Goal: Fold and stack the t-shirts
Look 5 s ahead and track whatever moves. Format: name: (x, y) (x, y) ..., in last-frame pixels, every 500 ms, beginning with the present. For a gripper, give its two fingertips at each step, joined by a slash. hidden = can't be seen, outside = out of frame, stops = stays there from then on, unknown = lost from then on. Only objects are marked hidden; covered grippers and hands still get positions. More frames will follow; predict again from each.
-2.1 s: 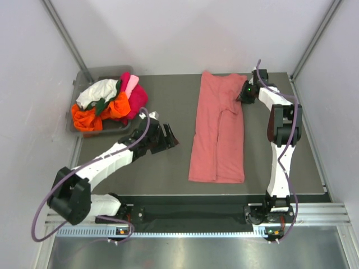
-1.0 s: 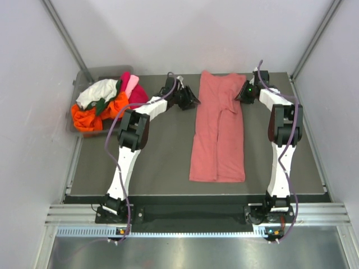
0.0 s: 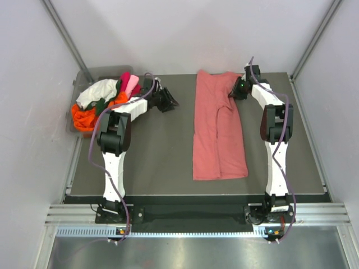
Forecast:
robot's left gripper: (174, 108)/(178, 105) (163, 115)/(171, 111) (164, 105)/(171, 101) (166, 102)/(173, 99) (167, 105)/(173, 102) (159, 123)/(167, 119) (179, 161)/(188, 159) (184, 173)/(193, 171) (187, 175)/(197, 173) (188, 175)/(197, 174) (192, 176)/(199, 175)
robot's right gripper: (228, 97)/(231, 98) (228, 99)/(240, 104) (234, 109)/(248, 116) (235, 110)/(249, 117) (237, 108)/(252, 116) (248, 119)/(263, 126) (237, 166)/(250, 170) (243, 173)/(253, 177) (241, 169)/(251, 173) (242, 171)/(249, 174) (244, 172)/(249, 174)

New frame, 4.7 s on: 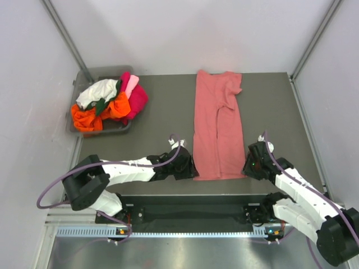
salmon pink t-shirt: (218, 126) (218, 126) (218, 126) (218, 119) (218, 112) (218, 107) stops
robot's left gripper: (190, 176)/(198, 175) (193, 176)/(199, 175) (195, 178)/(196, 177) (198, 173)/(198, 173) (198, 128)/(198, 128) (197, 107)/(197, 107) (190, 106)/(201, 98) (176, 109)/(189, 103) (182, 131)/(193, 126) (182, 133)/(192, 129) (184, 137)/(195, 134)
robot's right gripper: (243, 171)/(248, 173) (245, 174)/(248, 175) (245, 173)/(245, 173) (245, 166)/(245, 166) (246, 136)/(246, 136) (240, 114)/(240, 114) (234, 101)/(248, 109) (238, 121)/(250, 128) (239, 131)/(246, 135) (240, 134)/(241, 135) (240, 134)/(240, 134)

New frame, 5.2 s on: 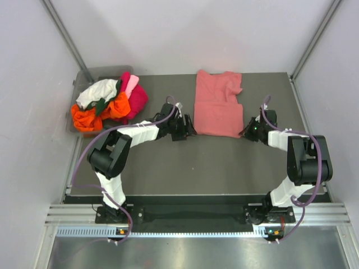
salmon pink t-shirt: (218, 104) (218, 104) (218, 104) (213, 107) (204, 124) (200, 138) (198, 131) (197, 122) (197, 120) stops
robot's left gripper: (186, 138)/(197, 135) (188, 139)/(197, 136) (194, 133)/(199, 131) (193, 132)/(193, 132) (179, 148)/(179, 148) (178, 171)/(178, 171) (178, 153)/(178, 153) (173, 116)/(173, 116) (164, 105)/(175, 97) (162, 120)/(173, 113) (157, 128)/(168, 123)
robot's right gripper: (240, 134)/(240, 134) (240, 134)/(240, 134) (240, 134)/(240, 134) (236, 135)/(236, 135) (223, 155)/(223, 155) (229, 165)/(229, 165) (232, 149)/(232, 149) (222, 110)/(222, 110) (214, 94)/(228, 99) (217, 116)/(226, 118) (218, 124)/(221, 125)

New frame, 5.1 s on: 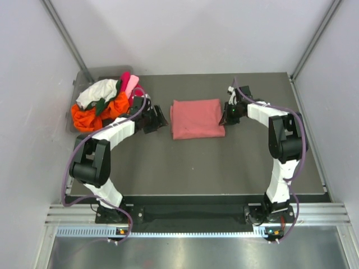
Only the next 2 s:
salmon pink t-shirt: (197, 119) (230, 120) (262, 120) stops
robot's left gripper: (157, 129)/(168, 124) (153, 132)/(164, 128) (148, 135)/(160, 130) (137, 143)/(150, 140) (132, 148)/(146, 145)
robot's right gripper: (220, 125)/(220, 125) (269, 123)/(270, 124) (286, 105)/(303, 114) (243, 132)/(262, 134) (238, 139)/(255, 138)

